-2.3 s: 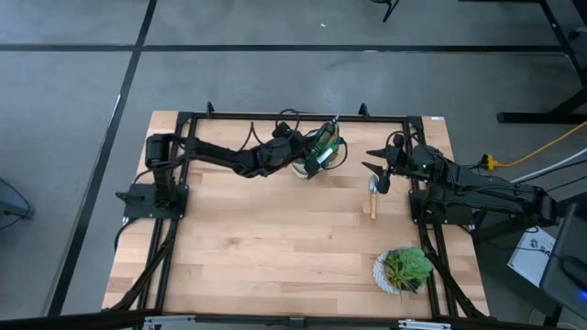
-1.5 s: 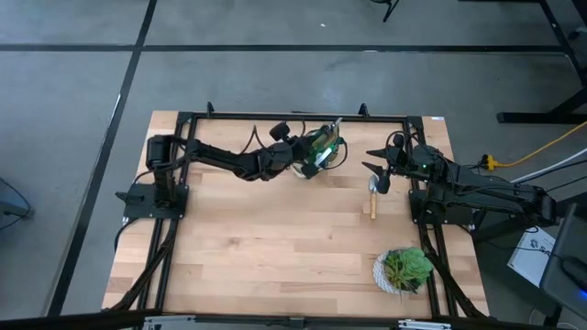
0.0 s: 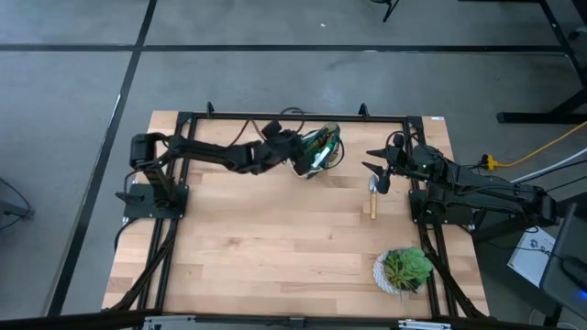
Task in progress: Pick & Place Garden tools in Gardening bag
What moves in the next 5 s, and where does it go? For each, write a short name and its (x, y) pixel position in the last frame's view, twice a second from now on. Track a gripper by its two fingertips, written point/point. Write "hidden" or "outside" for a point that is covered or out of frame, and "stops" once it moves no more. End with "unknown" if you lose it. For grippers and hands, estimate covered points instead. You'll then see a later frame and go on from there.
green and beige gardening bag: (317, 151) (322, 165) (325, 173) stops
robot's left gripper: (303, 134)/(308, 140) (309, 158)/(310, 160) (313, 166)/(313, 166) (314, 179)/(314, 180) (313, 208)/(313, 209) (311, 214)/(311, 216) (311, 213)/(311, 217) (308, 188)/(308, 191) (306, 179)/(307, 180) (305, 171)/(305, 173) (292, 179)/(293, 180)

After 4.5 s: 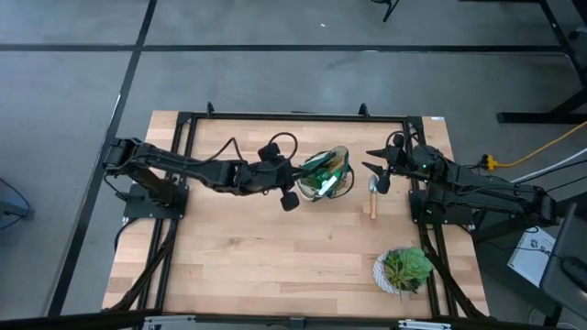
wooden-handled trowel: (373, 195) (373, 195) (373, 195) (373, 195) (373, 195) (373, 195) (375, 195) (376, 192) (372, 189) (364, 167) (347, 152)
robot's left gripper: (305, 171)/(305, 173) (292, 179)/(293, 180) (291, 178)/(292, 180) (291, 182)/(292, 184) (291, 186)/(291, 188) (291, 187)/(291, 189) (291, 187)/(291, 189) (291, 187)/(291, 189) (289, 193)/(290, 195) (283, 194)/(284, 196) (290, 197)/(291, 199)
robot's right gripper: (362, 163)/(366, 153) (362, 163)/(366, 153) (361, 163)/(365, 155) (359, 176)/(360, 173) (374, 201)/(380, 200) (374, 196)/(382, 194) (372, 200)/(380, 197) (375, 194)/(379, 191) (370, 192)/(372, 190) (364, 171)/(366, 169) (351, 151)/(353, 148)

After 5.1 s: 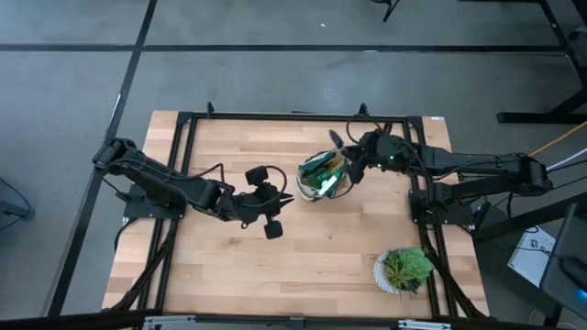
wooden-handled trowel: (343, 149) (330, 166) (321, 177) (315, 179) (310, 182) (308, 182) (302, 181) (299, 177) (298, 173) (300, 170) (308, 170)
robot's left gripper: (292, 196)/(293, 198) (307, 191)/(308, 194) (316, 183)/(319, 194) (321, 176)/(326, 193) (321, 182)/(324, 191) (315, 187)/(316, 191) (302, 187)/(303, 191) (301, 165)/(302, 169) (302, 172)/(303, 176) (303, 171)/(305, 175) (311, 175)/(312, 179)
robot's right gripper: (344, 151)/(346, 149) (326, 166)/(326, 162) (319, 179)/(318, 175) (316, 178)/(315, 174) (312, 182)/(312, 178) (317, 183)/(317, 175) (356, 186)/(355, 175) (370, 185)/(369, 174) (362, 192)/(361, 181) (358, 197)/(358, 186) (359, 185)/(361, 176)

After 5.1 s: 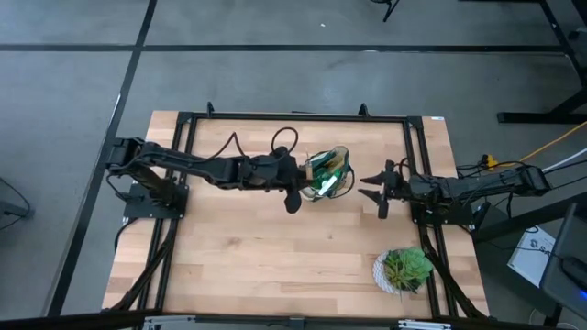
wooden-handled trowel: (309, 170) (310, 170) (311, 170) (311, 160) (310, 150) (316, 150) (326, 155) (331, 157) stops
robot's left gripper: (313, 177)/(315, 180) (314, 177)/(315, 180) (315, 177)/(316, 181) (318, 175)/(319, 179) (319, 161)/(320, 164) (328, 163)/(329, 166) (334, 160)/(335, 164) (333, 166)/(335, 169) (332, 167)/(333, 170) (330, 169)/(331, 172) (328, 171)/(329, 174)

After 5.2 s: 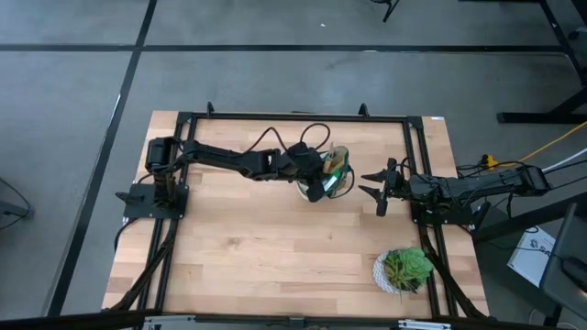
wooden-handled trowel: (329, 159) (327, 162) (327, 166) (327, 169) (327, 171) stops
robot's left gripper: (328, 171)/(329, 174) (323, 176)/(324, 179) (322, 175)/(323, 180) (321, 173)/(323, 182) (321, 169)/(324, 179) (309, 167)/(310, 176) (271, 161)/(272, 167) (250, 157)/(251, 161) (246, 146)/(246, 147) stops

